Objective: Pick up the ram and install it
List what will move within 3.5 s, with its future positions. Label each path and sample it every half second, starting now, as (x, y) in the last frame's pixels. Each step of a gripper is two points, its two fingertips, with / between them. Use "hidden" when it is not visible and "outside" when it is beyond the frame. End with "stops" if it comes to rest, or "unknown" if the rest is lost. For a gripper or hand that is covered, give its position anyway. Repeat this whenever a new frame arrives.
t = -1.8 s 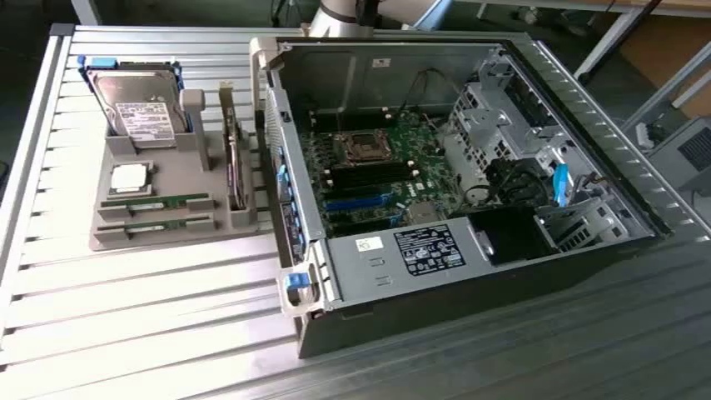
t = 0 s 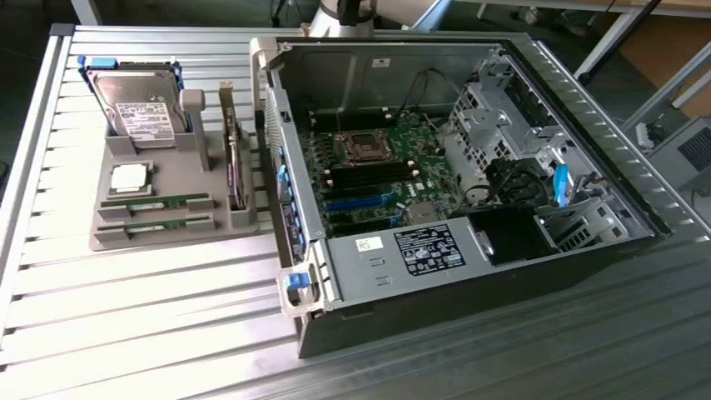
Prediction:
gripper: (349, 21)/(349, 21) (347, 21)/(347, 21) (345, 21)/(345, 21) (343, 21)/(343, 21) (339, 21)/(339, 21) (332, 21)/(332, 21) (317, 21)/(317, 21) (296, 21)/(296, 21)

